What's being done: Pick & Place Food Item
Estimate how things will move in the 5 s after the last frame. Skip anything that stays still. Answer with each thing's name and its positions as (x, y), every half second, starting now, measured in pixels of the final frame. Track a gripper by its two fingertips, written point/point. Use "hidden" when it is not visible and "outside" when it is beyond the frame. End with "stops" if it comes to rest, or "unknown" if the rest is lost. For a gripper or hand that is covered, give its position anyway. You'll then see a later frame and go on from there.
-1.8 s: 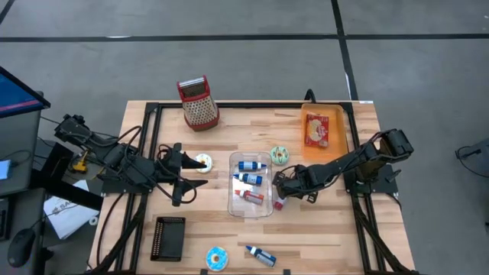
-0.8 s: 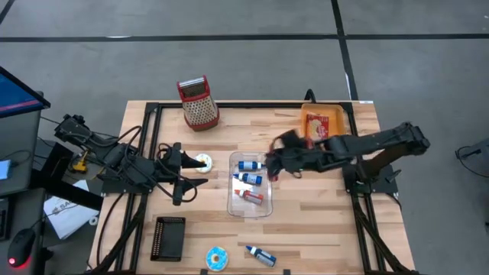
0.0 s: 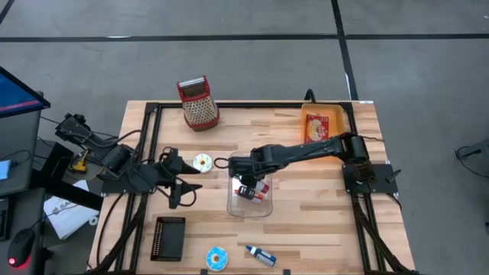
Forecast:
teal paint bottle: (262, 256) (262, 256) (262, 256) (262, 256) (262, 256) (262, 255) (262, 254) (253, 252) (248, 235) (248, 195) (250, 180)
robot's left gripper: (201, 172)/(203, 185) (201, 172)/(203, 185) (199, 174)/(200, 188) (197, 185)/(196, 199) (196, 196)/(193, 210) (194, 201)/(191, 216) (194, 201)/(191, 215) (194, 201)/(191, 215) (195, 199)/(191, 214) (196, 194)/(194, 209) (197, 188)/(196, 203)
robot's right gripper: (245, 180)/(247, 175) (243, 183)/(245, 174) (255, 195)/(259, 185) (273, 252)/(276, 241) (269, 263)/(274, 249) (267, 265)/(272, 251) (264, 262)/(269, 249) (261, 260)/(264, 253) (243, 227)/(246, 220) (251, 187)/(253, 181) (255, 181)/(256, 175)

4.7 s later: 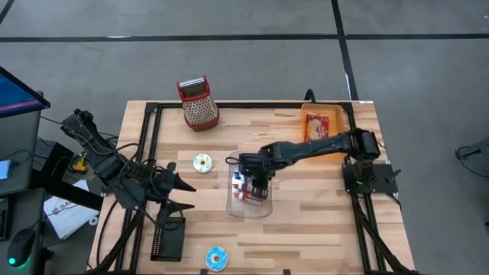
white donut: (202, 163) (202, 163) (202, 163) (202, 163) (202, 163) (203, 163) (203, 163) (204, 163) (206, 164) (203, 175) (188, 202)
robot's left gripper: (196, 191)/(195, 206) (199, 183)/(199, 198) (202, 166)/(205, 179) (190, 169)/(193, 182) (196, 163)/(197, 176) (186, 152)/(194, 157) (189, 154)/(197, 157) (193, 158)/(201, 162) (197, 158)/(202, 161) (202, 167)/(206, 169) (184, 202)/(185, 205)
robot's right gripper: (256, 184)/(257, 178) (254, 183)/(256, 175) (257, 181)/(258, 171) (272, 165)/(275, 155) (287, 166)/(292, 156) (293, 172)/(299, 163) (294, 171)/(300, 163) stops

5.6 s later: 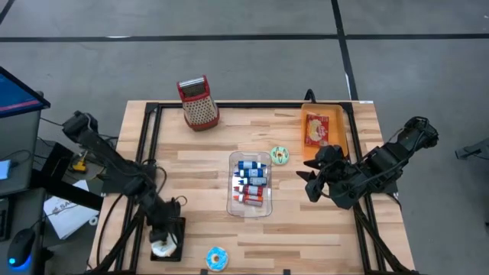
white donut: (164, 245) (169, 248) (166, 250) (165, 252) stops
robot's left gripper: (164, 237)/(164, 241) (167, 241)/(168, 245) (162, 243)/(164, 247) (164, 246)/(166, 251) (160, 245)/(164, 253) (162, 243)/(166, 251) (169, 237)/(174, 245) (188, 232)/(186, 242) (215, 234)/(212, 247) (217, 240)/(216, 252) (215, 242)/(215, 254)
robot's right gripper: (297, 172)/(303, 164) (297, 173)/(304, 164) (298, 174)/(304, 165) (298, 175)/(304, 166) (298, 175)/(305, 166) (299, 175)/(305, 166) (299, 175)/(305, 166) (300, 177)/(306, 167) (304, 182)/(309, 172) (310, 190)/(314, 179) (311, 191)/(315, 180)

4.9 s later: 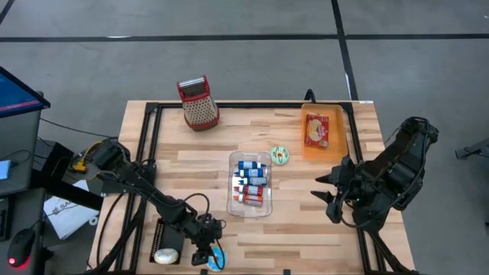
blue donut: (217, 259) (217, 259) (212, 252) (206, 243) (199, 234) (173, 241) (169, 244) stops
robot's left gripper: (214, 243)/(213, 255) (216, 245)/(216, 257) (216, 248)/(216, 257) (218, 243)/(218, 249) (203, 225)/(204, 231) (169, 231)/(170, 236) (165, 235)/(168, 241) stops
robot's right gripper: (311, 192)/(315, 181) (311, 190)/(316, 179) (311, 189)/(316, 178) (311, 189)/(316, 178) (312, 187)/(316, 176) (312, 184)/(317, 173) (312, 181)/(317, 170) stops

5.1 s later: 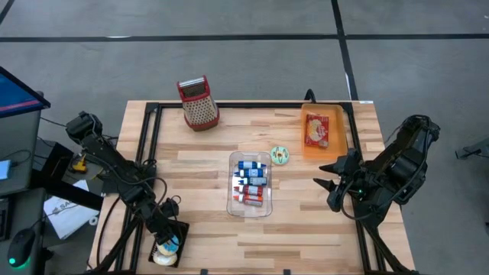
robot's left gripper: (163, 233)/(167, 241) (163, 233)/(167, 240) (164, 232)/(168, 239) (168, 239)/(170, 247) (165, 241)/(163, 250) (171, 244)/(168, 253) (169, 244)/(167, 251) (169, 243)/(166, 251) (167, 244)/(165, 251) (168, 245)/(166, 252) (174, 244)/(172, 249)

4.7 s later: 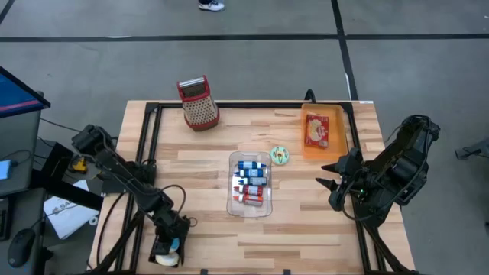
robot's left gripper: (169, 245)/(167, 250) (174, 247)/(173, 252) (174, 248)/(173, 253) (171, 252)/(171, 257) (172, 250)/(171, 259) (174, 247)/(173, 256) (180, 236)/(180, 246) (225, 194)/(225, 201) (239, 130)/(240, 139) (216, 123)/(217, 133) (218, 125)/(220, 135)
robot's right gripper: (316, 179)/(321, 168) (317, 181)/(322, 170) (318, 181)/(323, 171) (318, 181)/(323, 170) (318, 180)/(323, 170) (318, 180)/(323, 170) (318, 179)/(323, 168) (314, 168)/(320, 158) (298, 159)/(304, 153) (287, 153)/(292, 148) (282, 153)/(288, 146)

